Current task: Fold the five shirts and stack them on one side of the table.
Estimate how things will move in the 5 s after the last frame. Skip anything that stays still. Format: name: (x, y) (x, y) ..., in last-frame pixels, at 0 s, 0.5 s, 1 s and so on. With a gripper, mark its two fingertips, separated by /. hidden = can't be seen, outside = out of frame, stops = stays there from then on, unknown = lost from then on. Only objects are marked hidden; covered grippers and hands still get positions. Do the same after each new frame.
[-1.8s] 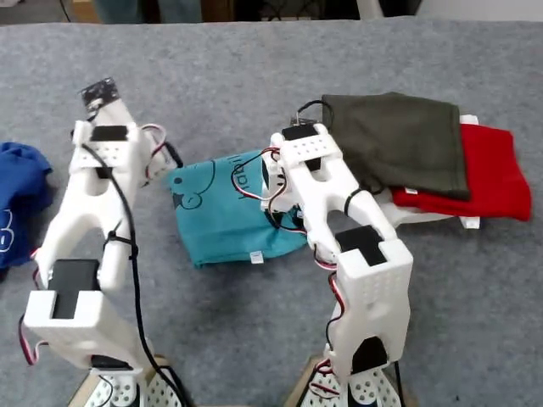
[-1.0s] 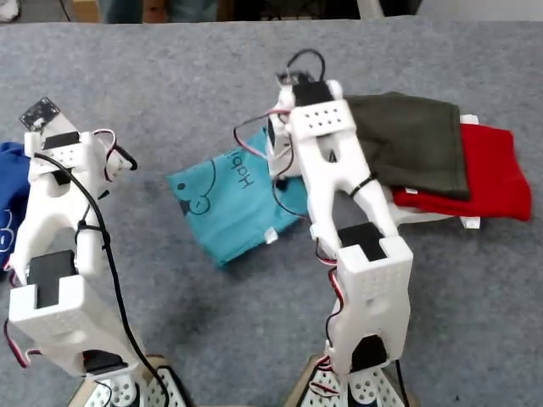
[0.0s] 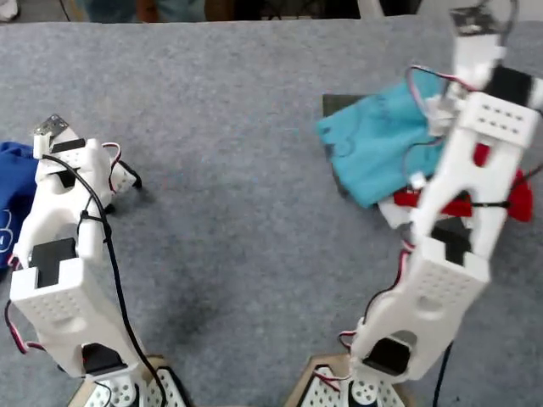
teal folded shirt: (395, 137) (421, 147) (432, 154) (433, 158) stops
blue shirt with white print: (12, 202) (12, 202) (12, 202) (12, 202) (19, 201) (103, 208) (200, 216) (215, 228) (210, 231) (201, 225) (182, 205)
left gripper: (141, 187)/(115, 210) (141, 187)/(115, 210) (104, 197)/(84, 216) (43, 215)/(32, 225) (20, 212)/(15, 217) (126, 191)/(120, 195) (208, 203)/(194, 210) (133, 231)/(115, 240) (31, 275)/(24, 277) (34, 289)/(26, 291) (33, 289)/(26, 292)
right gripper: (440, 123)/(446, 125) (472, 135)/(481, 141) (475, 137)/(488, 145) (457, 132)/(476, 142) (446, 129)/(469, 140) (448, 128)/(471, 138) (412, 127)/(436, 133) (280, 161)/(304, 154) (168, 218)/(187, 203) (158, 209)/(171, 199) (124, 148)/(131, 142)

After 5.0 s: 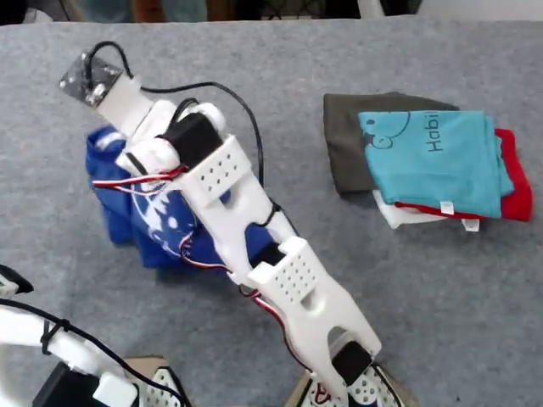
blue shirt with white print: (182, 205) (135, 170) (163, 200) (182, 212) (182, 212) (183, 212) (183, 212) (184, 213) (185, 214) (194, 228) (209, 255)
left gripper: (33, 289)/(26, 292) (33, 289)/(26, 292) (33, 289)/(26, 292) (34, 289)/(26, 291) (39, 289)/(26, 291) (40, 297)/(25, 299) (38, 294)/(22, 297) (36, 292)/(18, 295) (34, 289)/(16, 294) stops
right gripper: (124, 148)/(131, 142) (107, 112)/(115, 105) (187, 140)/(195, 134) (256, 177)/(266, 172) (259, 184)/(279, 176) (262, 199)/(285, 189) (238, 210)/(259, 201) (215, 221)/(233, 212) (210, 226)/(222, 219) (224, 236)/(232, 231) (244, 257)/(252, 252)

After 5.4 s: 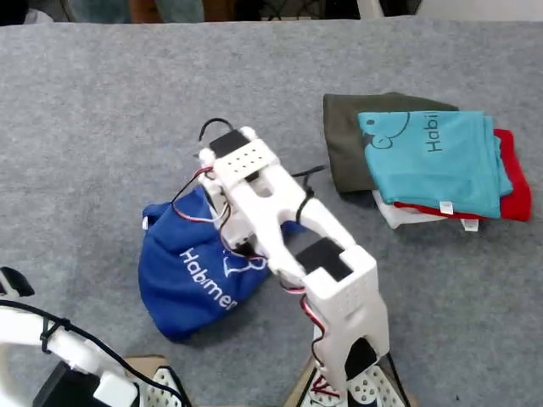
blue shirt with white print: (213, 255) (212, 250) (212, 252) (215, 241) (223, 221) (221, 218) (210, 226) (199, 233) (165, 239) (173, 240) (185, 266)
left gripper: (34, 294)/(15, 298) (35, 295)/(16, 298) (38, 293)/(17, 296) (41, 293)/(18, 295) (65, 279)/(41, 277) (87, 269)/(66, 268) (99, 268)/(84, 273) (110, 267)/(102, 278) (38, 267)/(33, 272) (40, 267)/(35, 273) (45, 272)/(40, 278)
right gripper: (248, 255)/(257, 249) (254, 219)/(276, 207) (228, 214)/(248, 203) (231, 188)/(244, 181) (262, 171)/(270, 167) (276, 162)/(288, 158) (274, 149)/(293, 144) (273, 136)/(299, 130) (212, 192)/(231, 181) (246, 197)/(256, 191) (285, 249)/(293, 244)

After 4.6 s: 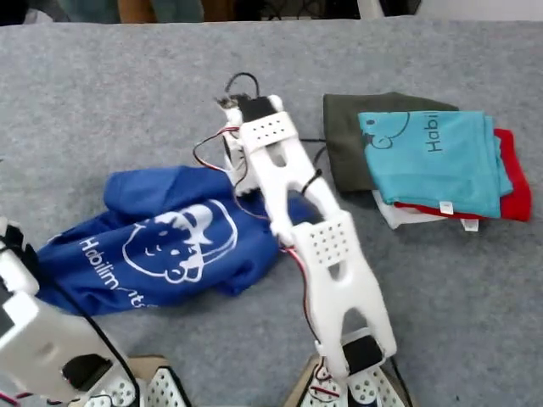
blue shirt with white print: (174, 240) (188, 273) (173, 273) (157, 275) (149, 280) (141, 286) (138, 297) (137, 303) stops
left gripper: (41, 267)/(36, 273) (47, 273)/(42, 279) (18, 284)/(13, 290) outside outside outside outside outside outside outside outside
right gripper: (253, 198)/(261, 193) (293, 262)/(301, 257) (307, 261)/(326, 252) (241, 201)/(264, 190) (218, 197)/(238, 186) (209, 209)/(227, 200) (221, 231)/(233, 224) (221, 223)/(236, 214) (206, 215)/(224, 204) (192, 222)/(208, 212) (186, 224)/(199, 215)

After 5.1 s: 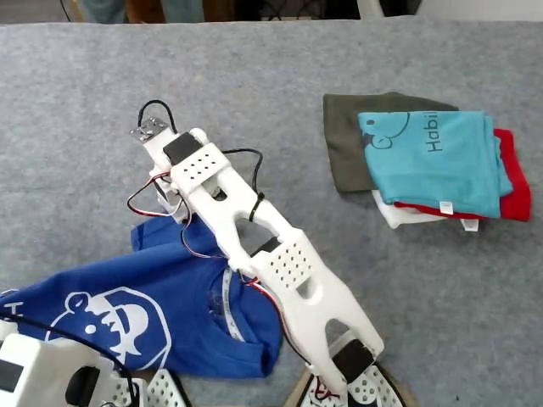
blue shirt with white print: (137, 303) (137, 303) (137, 303) (137, 301) (140, 295) (153, 271) (165, 247) (174, 246) (182, 251) stops
left gripper: outside outside outside outside outside outside (37, 303)/(31, 308) (48, 257)/(35, 270) (62, 200)/(39, 222) (81, 182)/(53, 210) (86, 199)/(69, 213)
right gripper: (186, 224)/(199, 215) (184, 210)/(202, 199) (188, 218)/(204, 209) (189, 215)/(200, 208) (194, 204)/(201, 199) (212, 162)/(220, 157) (230, 119)/(238, 114) (250, 133)/(258, 129) (270, 161)/(278, 157) (277, 173)/(284, 170) (276, 174)/(283, 170)

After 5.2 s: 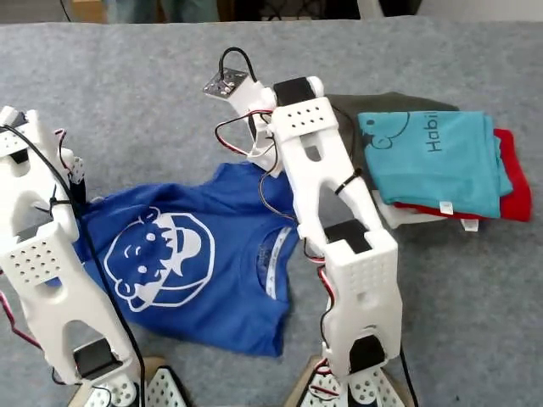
blue shirt with white print: (185, 253) (176, 248) (153, 216) (157, 161) (170, 157) (185, 172) (214, 211) (201, 210) (182, 160) (186, 155) (193, 191)
left gripper: (83, 208)/(75, 212) (58, 176)/(51, 180) (14, 129)/(8, 134) (7, 142)/(1, 148) outside outside outside (23, 151)/(16, 156) (38, 97)/(31, 101) (57, 89)/(51, 93) (90, 174)/(83, 179)
right gripper: (276, 174)/(283, 170) (271, 164)/(279, 160) (253, 89)/(261, 86) (273, 8)/(288, 3) (327, 0)/(348, 0) outside (423, 17)/(458, 19) (345, 9)/(367, 7) (266, 2)/(277, 0) (257, 8)/(267, 5) (265, 96)/(274, 92)

